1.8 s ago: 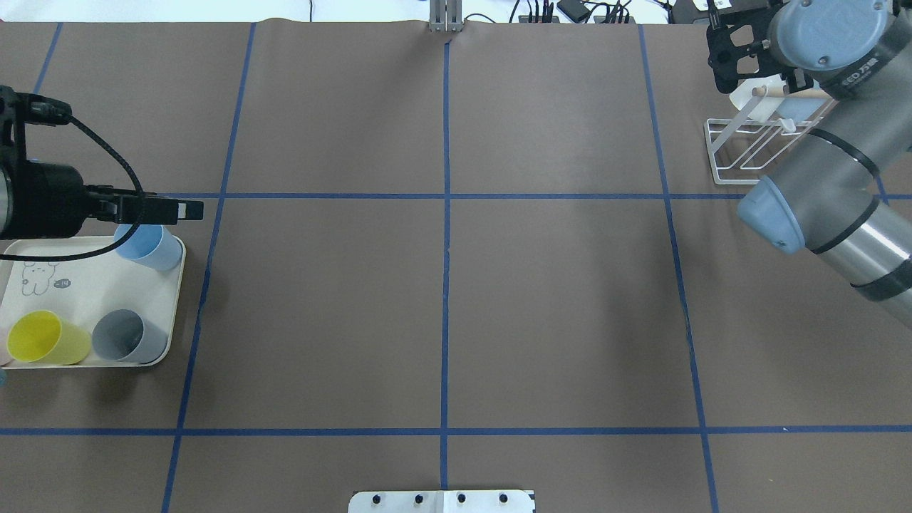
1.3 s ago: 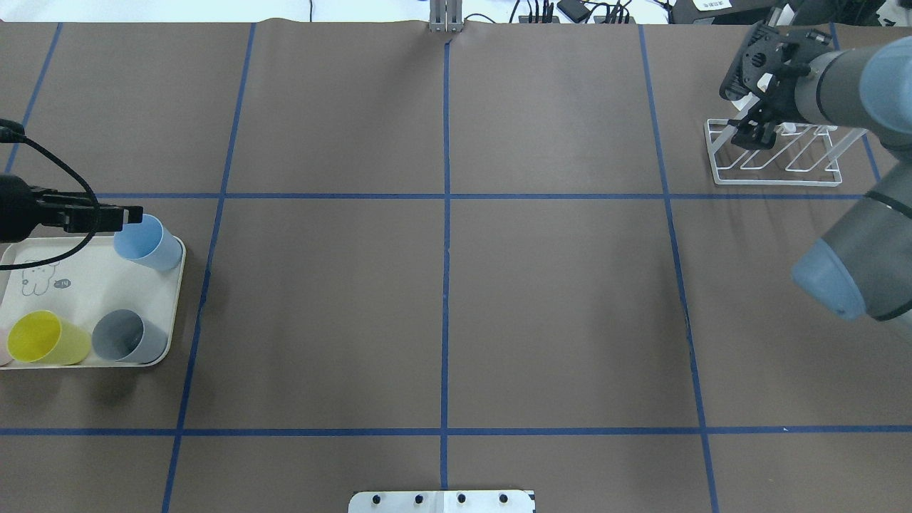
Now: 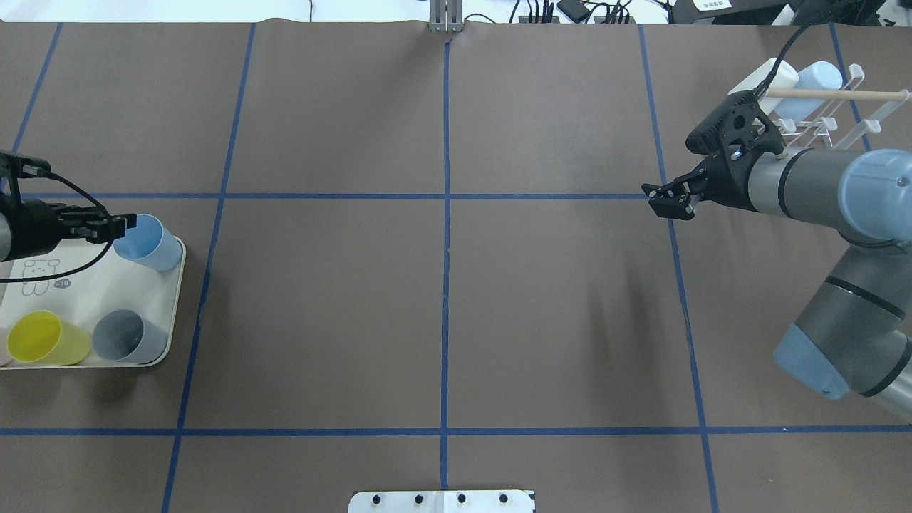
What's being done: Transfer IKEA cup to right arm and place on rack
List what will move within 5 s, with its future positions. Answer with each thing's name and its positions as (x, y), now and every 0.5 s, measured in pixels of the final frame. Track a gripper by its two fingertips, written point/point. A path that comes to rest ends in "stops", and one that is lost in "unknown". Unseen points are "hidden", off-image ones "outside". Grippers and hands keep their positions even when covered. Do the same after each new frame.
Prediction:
light blue cup: (148, 244) (150, 242) (150, 242) (146, 228) (155, 206) (287, 190) (385, 209) (419, 224) (435, 236) (434, 241) (433, 247)
robot's left gripper: (98, 210)/(133, 219) (117, 224)/(136, 230) (127, 228)/(128, 228) (123, 218)/(124, 218) (140, 183)/(141, 183) (247, 175)/(247, 175) (352, 201)/(353, 201) (387, 211)/(388, 211) (405, 238)/(405, 237) stops
robot's right gripper: (645, 189)/(686, 149) (645, 189)/(685, 149) (644, 189)/(684, 149) (631, 189)/(671, 148) (581, 207)/(617, 162) (530, 254)/(560, 203) (463, 293)/(497, 238) (441, 309)/(475, 252) (428, 307)/(464, 248) stops

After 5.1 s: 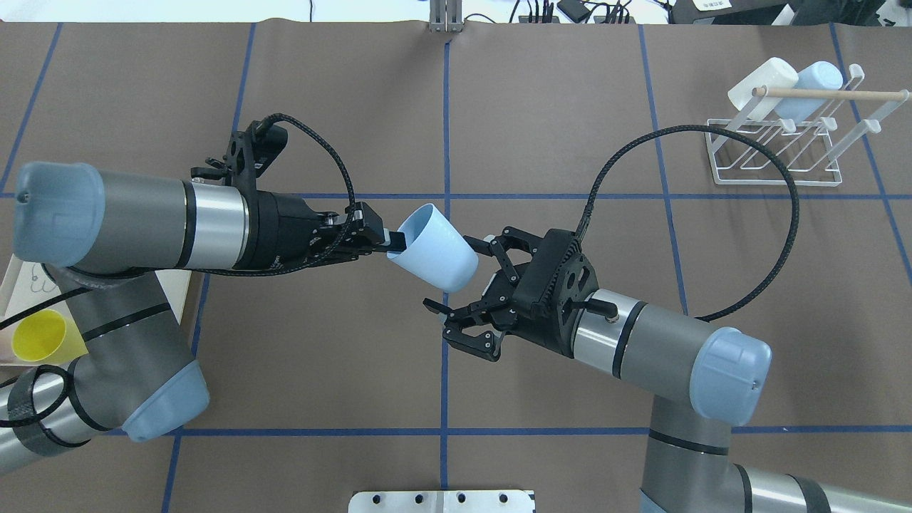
light blue cup: (433, 248) (433, 250) (435, 249) (473, 213) (570, 165) (697, 116) (767, 101) (805, 106) (823, 110) (812, 115) (800, 119)
robot's left gripper: (400, 242)/(400, 242) (399, 241)/(400, 240) (388, 239)/(408, 228) (310, 212)/(350, 198) (230, 193)/(272, 195) (216, 194)/(257, 198) stops
robot's right gripper: (427, 303)/(463, 244) (429, 290)/(455, 248) (433, 287)/(459, 246) (459, 260)/(486, 221) (557, 190)/(584, 153) (700, 139)/(722, 96) (827, 134)/(836, 88) (870, 131)/(864, 87) (855, 132)/(843, 91) (851, 122)/(834, 84) (841, 119)/(822, 83)

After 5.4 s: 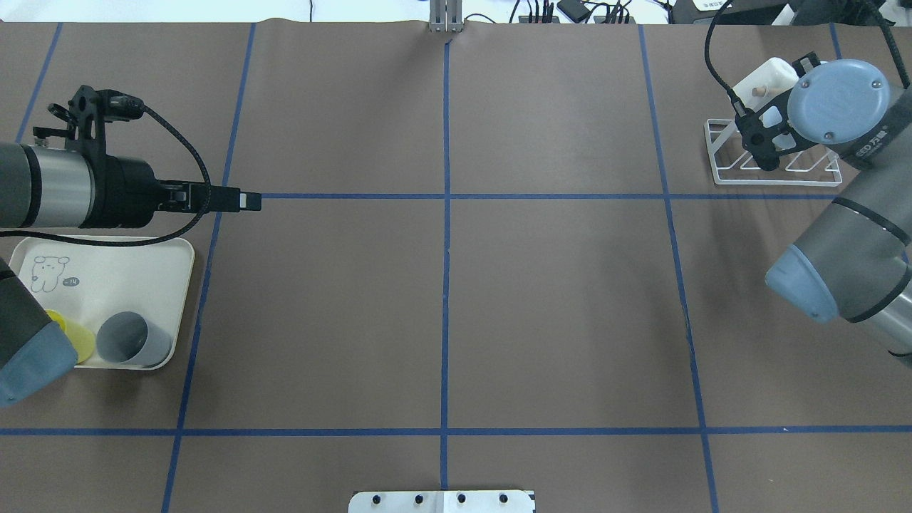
light blue cup: (791, 123) (784, 130) (778, 137) (775, 141) (775, 141) hidden hidden hidden hidden hidden hidden
robot's left gripper: (216, 198)/(257, 202) (216, 199)/(257, 202) (214, 199)/(256, 202) (165, 204)/(207, 215) (61, 200)/(107, 225) outside outside outside outside outside outside
robot's right gripper: (835, 122)/(815, 87) (828, 123)/(806, 88) (828, 128)/(798, 78) (805, 115)/(784, 59) (751, 145)/(761, 82) (656, 188)/(693, 136) (604, 209)/(644, 163) stops

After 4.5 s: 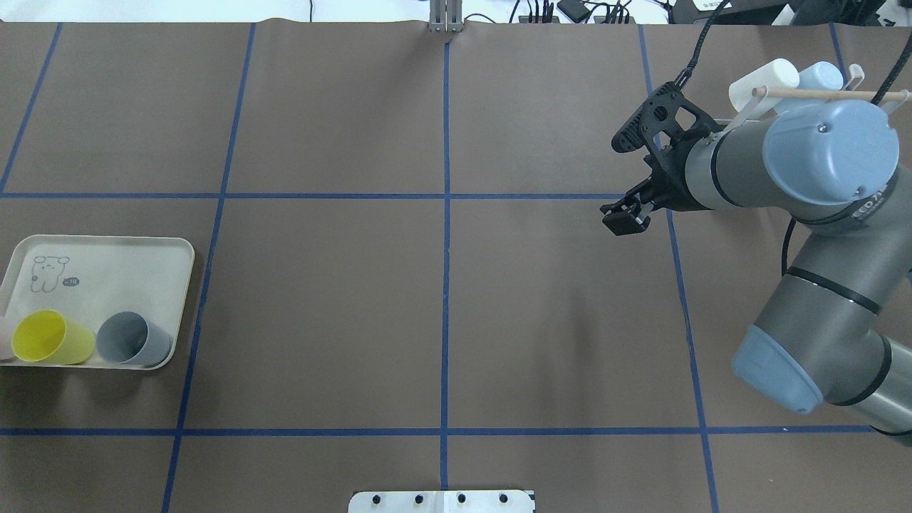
pink cup: (0, 338) (0, 338) (0, 321) (0, 293) (0, 265) (94, 248) (217, 235) (340, 222) (384, 243) (397, 263) (410, 267)
robot's left gripper: outside outside outside outside outside outside (131, 158)/(131, 158) (297, 214)/(298, 213) (343, 238)/(344, 238) (358, 258)/(359, 257) (372, 264)/(373, 263)
robot's right gripper: (606, 212)/(645, 166) (606, 212)/(645, 166) (606, 212)/(645, 166) (601, 212)/(640, 167) (576, 227)/(613, 180) (521, 246)/(558, 197) (451, 285)/(489, 231) (416, 306)/(455, 250) (408, 315)/(446, 255) stops

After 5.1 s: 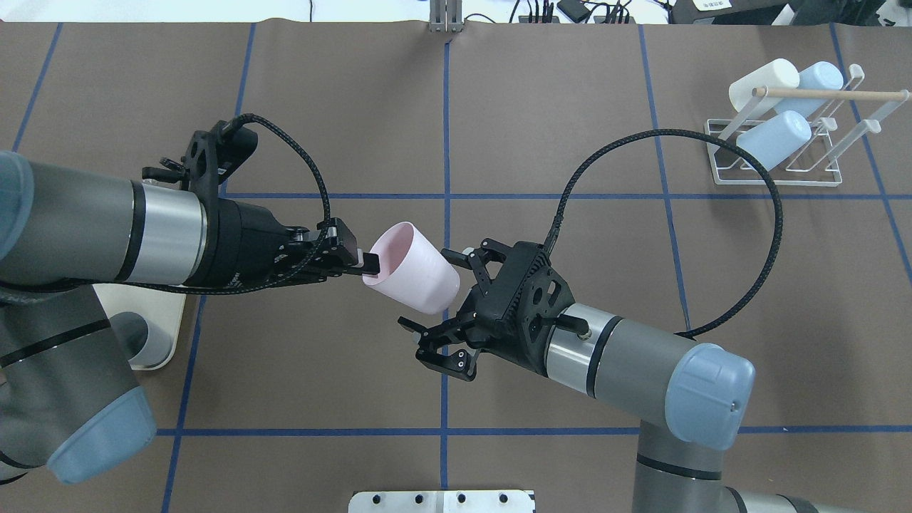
pink cup: (412, 268) (412, 267) (412, 271) (419, 267) (444, 253) (498, 219) (615, 156) (754, 119) (858, 110) (892, 97) (861, 110)
robot's left gripper: (373, 264)/(374, 263) (373, 264)/(374, 264) (374, 264)/(374, 264) (370, 266)/(381, 261) (311, 245)/(358, 230) (262, 232)/(308, 227) stops
robot's right gripper: (403, 320)/(442, 258) (402, 316)/(437, 259) (401, 311)/(433, 260) (405, 306)/(433, 261) (426, 290)/(454, 248) (506, 243)/(534, 206) (611, 181)/(635, 144) (764, 138)/(781, 94) (897, 130)/(898, 84) outside/(908, 73) (894, 117)/(875, 80)

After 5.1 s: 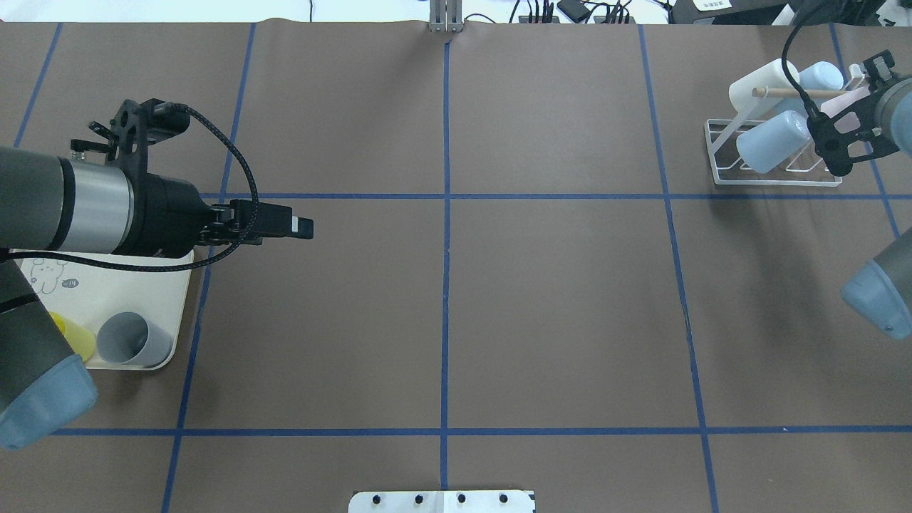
pink cup: (855, 113) (847, 116) (848, 115) (847, 114) (845, 118) (845, 121) (843, 122) (827, 136) (822, 139) stops
robot's left gripper: (262, 235)/(309, 229) (263, 235)/(309, 230) (263, 236)/(309, 230) (263, 236)/(309, 230) (263, 236)/(309, 230) (263, 236)/(309, 230) (264, 236)/(310, 230) (264, 236)/(310, 230) (232, 242)/(278, 241) (119, 235)/(166, 251) (30, 233)/(81, 258)
robot's right gripper: (893, 118)/(873, 80) (890, 118)/(866, 84) (890, 111)/(862, 80) (884, 115)/(853, 86) (877, 121)/(845, 94) (876, 122)/(844, 95) (875, 121)/(843, 94) (879, 128)/(836, 89) (858, 125)/(824, 79) (799, 157)/(801, 99) (723, 193)/(753, 141)

